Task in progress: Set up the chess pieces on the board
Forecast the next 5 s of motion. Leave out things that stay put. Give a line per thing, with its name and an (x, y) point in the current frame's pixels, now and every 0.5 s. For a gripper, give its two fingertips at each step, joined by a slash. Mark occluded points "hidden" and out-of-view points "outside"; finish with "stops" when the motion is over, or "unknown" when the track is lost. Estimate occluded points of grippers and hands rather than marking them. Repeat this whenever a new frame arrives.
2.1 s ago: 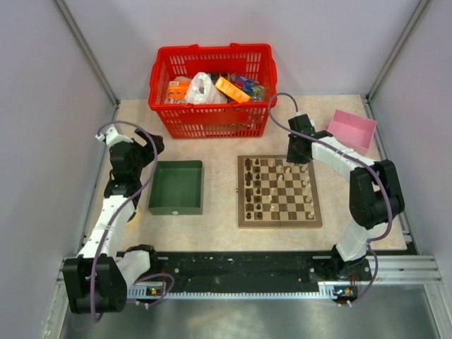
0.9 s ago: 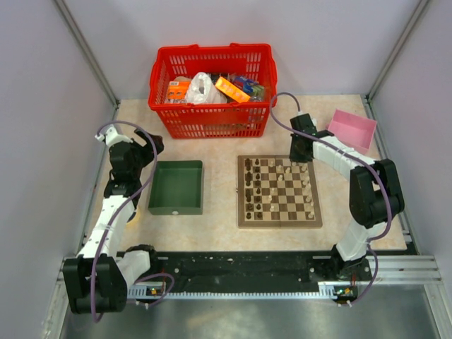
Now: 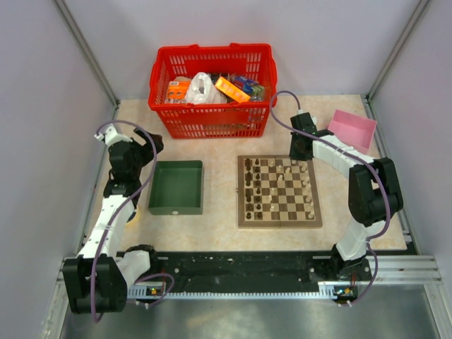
robot's right gripper: (295, 158)/(297, 158) (294, 158)/(298, 158) (291, 156)/(297, 157) (287, 154)/(295, 154) (287, 163)/(293, 164) (285, 168)/(290, 168) (287, 168)/(289, 168) (291, 167)/(292, 167) (294, 167)/(296, 167) stops

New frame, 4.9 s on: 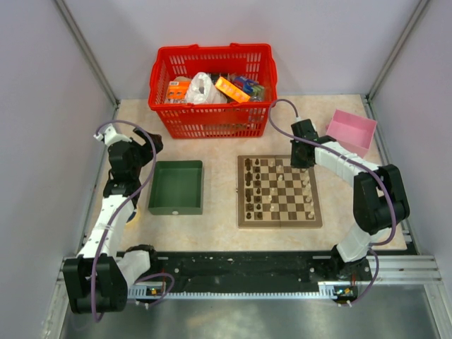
white pawn: (280, 169) (280, 169) (280, 169) (280, 169) (280, 169) (280, 169) (281, 169) (290, 174) (297, 177) stops
robot's right gripper: (296, 166)/(298, 166) (294, 168)/(299, 168) (289, 159)/(295, 159) (277, 166)/(283, 166) (278, 165)/(281, 165) (278, 166)/(281, 166) (279, 166)/(281, 166) (291, 161)/(293, 161) (299, 173)/(300, 173) stops

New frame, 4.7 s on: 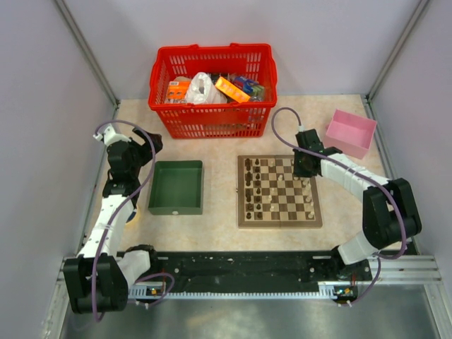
white pawn: (280, 177) (280, 177) (280, 177) (280, 177) (280, 177) (280, 177) hidden (297, 184) stops
robot's right gripper: (297, 174)/(299, 175) (297, 173)/(299, 173) (295, 173)/(299, 173) (278, 170)/(285, 170) (276, 176)/(282, 175) (280, 176)/(282, 176) (288, 176)/(290, 176) (298, 181)/(299, 181) stops

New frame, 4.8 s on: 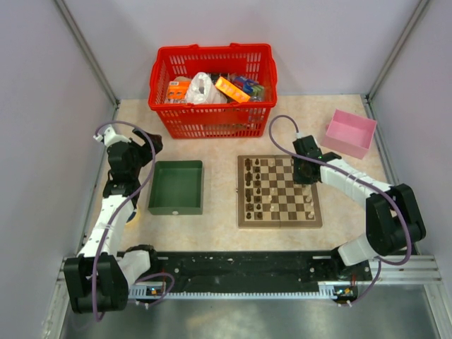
robot's right gripper: (297, 181)/(300, 181) (295, 181)/(301, 181) (283, 168)/(293, 167) (271, 165)/(280, 164) (269, 162)/(276, 161) (270, 163)/(275, 162) (271, 161)/(273, 161) (272, 162)/(273, 161) (281, 163)/(283, 163) (294, 180)/(296, 180) (298, 189)/(300, 189)

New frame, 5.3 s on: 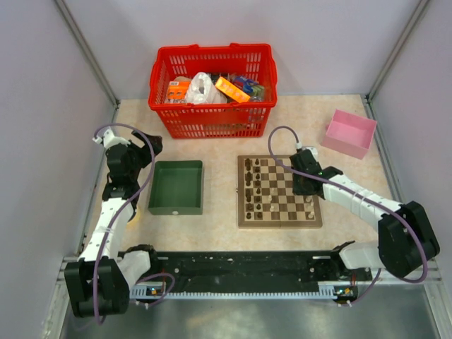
robot's right gripper: (298, 190)/(299, 190) (298, 188)/(300, 188) (298, 188)/(300, 188) (299, 188)/(301, 188) (296, 189)/(301, 189) (292, 178)/(299, 178) (277, 183)/(284, 183) (270, 187)/(277, 186) (273, 188)/(275, 188) (290, 192)/(292, 192) (301, 197)/(303, 197)

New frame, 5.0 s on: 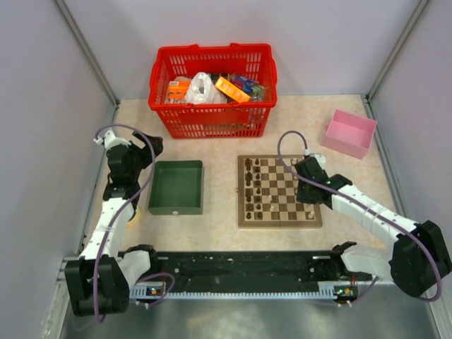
robot's right gripper: (301, 197)/(303, 197) (299, 197)/(301, 197) (300, 198)/(302, 198) (299, 197)/(302, 197) (296, 190)/(303, 191) (275, 192)/(284, 191) (267, 196)/(275, 195) (270, 196)/(272, 196) (286, 196)/(288, 196) (300, 205)/(302, 206) (301, 205)/(304, 205)

